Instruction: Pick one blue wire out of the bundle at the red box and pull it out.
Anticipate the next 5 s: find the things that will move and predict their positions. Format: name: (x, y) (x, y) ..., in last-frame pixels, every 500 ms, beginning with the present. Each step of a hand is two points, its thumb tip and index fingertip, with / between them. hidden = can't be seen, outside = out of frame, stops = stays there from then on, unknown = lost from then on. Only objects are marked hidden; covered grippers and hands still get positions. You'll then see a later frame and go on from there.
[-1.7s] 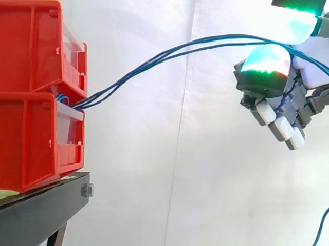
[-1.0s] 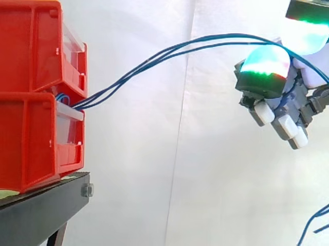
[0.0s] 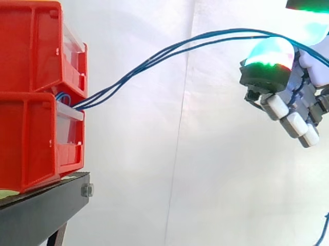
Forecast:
blue wire: (203, 37) (207, 28) (205, 26) (200, 30) (201, 30) (206, 27) (205, 26) (199, 29) (202, 29) (213, 22) (200, 29)
blue wire with tan mark: (206, 44) (212, 33) (212, 31) (204, 38) (200, 40) (208, 35) (212, 33) (207, 37) (206, 37) (218, 28) (211, 34)
blue wire: (198, 37) (200, 27) (199, 25) (195, 31) (196, 32) (199, 28) (198, 27) (195, 29) (198, 28) (206, 20) (198, 25)
robot hand with glowing fingertips: (300, 39)/(275, 42) (294, 28)/(272, 30) (302, 25)/(274, 27) (307, 19)/(278, 32) (301, 27)/(282, 31) (307, 31)/(282, 32) (310, 27)/(282, 32) (307, 20)/(284, 30) (307, 29)/(286, 29) (316, 41)/(281, 33) (311, 22)/(281, 33)

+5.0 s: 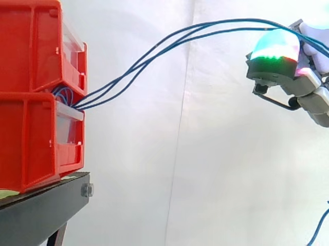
blue wire: (200, 29) (199, 36) (197, 43) (195, 50) (195, 48) (195, 58) (195, 47) (195, 43) stops
blue wire with tan mark: (211, 34) (206, 40) (200, 45) (195, 51) (195, 47) (195, 50) (186, 55) (153, 114) (136, 151) stops
blue wire: (198, 25) (197, 32) (196, 39) (194, 47) (194, 43) (194, 50) (193, 34) (193, 26) stops
robot hand with glowing fingertips: (311, 22)/(281, 33) (317, 22)/(289, 34) (323, 23)/(298, 34) (328, 23)/(307, 34) (328, 13)/(305, 38) (321, 20)/(314, 32) (293, 15)/(293, 27) (269, 11)/(278, 22) (267, 11)/(276, 22) (270, 13)/(275, 24) (274, 15)/(274, 25)

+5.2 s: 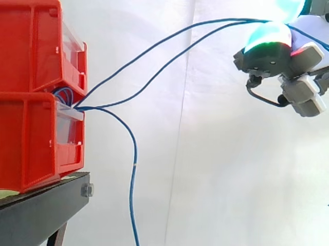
blue wire: (195, 43) (200, 36) (231, 13) (223, 21) (218, 27) (218, 29) (217, 29) (221, 28) (216, 30) (206, 35) (203, 39)
blue wire with tan mark: (135, 151) (143, 152) (136, 153) (136, 153) (136, 153) (137, 153) stops
blue wire: (193, 26) (195, 21) (226, 9) (217, 18) (212, 23) (213, 25) (212, 24) (213, 24) (211, 24) (203, 26) (200, 28)
robot hand with glowing fingertips: (275, 15)/(274, 26) (285, 17)/(270, 25) (254, 14)/(243, 18) (249, 14)/(241, 23) (248, 17)/(240, 27) (252, 19)/(242, 29) (249, 12)/(242, 29) (258, 22)/(243, 28) (244, 5)/(243, 29) (256, 16)/(248, 26) (252, 14)/(251, 26)

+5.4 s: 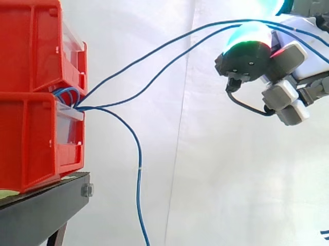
blue wire: (200, 42) (207, 38) (208, 40) (208, 43) (207, 50) (205, 58) (203, 66) (205, 68) (202, 70) (199, 77) (199, 74)
blue wire with tan mark: (140, 151) (141, 151) (142, 151) (142, 151) (142, 151) (142, 151) (142, 151) (128, 152) (133, 153) stops
blue wire: (198, 29) (200, 24) (202, 28) (203, 34) (202, 42) (200, 49) (198, 57) (142, 128) (142, 148) (140, 148) (135, 147)
robot hand with glowing fingertips: (249, 12)/(254, 26) (268, 17)/(251, 27) (269, 21)/(252, 31) (265, 25)/(255, 35) (268, 36)/(256, 44) (272, 48)/(256, 54) (276, 60)/(257, 65) (272, 46)/(252, 69) (261, 50)/(258, 68) (260, 57)/(261, 70) (258, 54)/(260, 63)

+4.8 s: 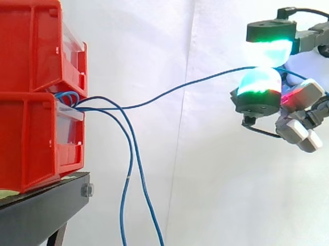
blue wire: (198, 81) (200, 63) (239, 42) (222, 82) (213, 110) (199, 124) (199, 124) (196, 139) (193, 137) (189, 126) (189, 127)
blue wire: (137, 148) (133, 146) (127, 146) stops
robot hand with glowing fingertips: (261, 61)/(262, 71) (254, 43)/(256, 52) (226, 35)/(225, 44) (204, 71)/(202, 80) (202, 101)/(199, 110) (209, 120)/(206, 130) (209, 120)/(206, 131) (214, 143)/(211, 152) (206, 138)/(201, 147) (199, 124)/(193, 132) (199, 126)/(193, 133)

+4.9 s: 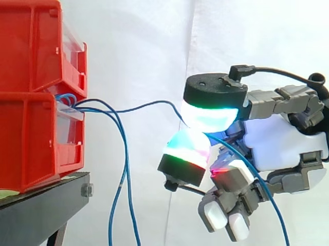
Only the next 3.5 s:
robot's hand: (228, 149) (229, 150) (229, 150) (229, 152) (229, 153) (229, 154) stops

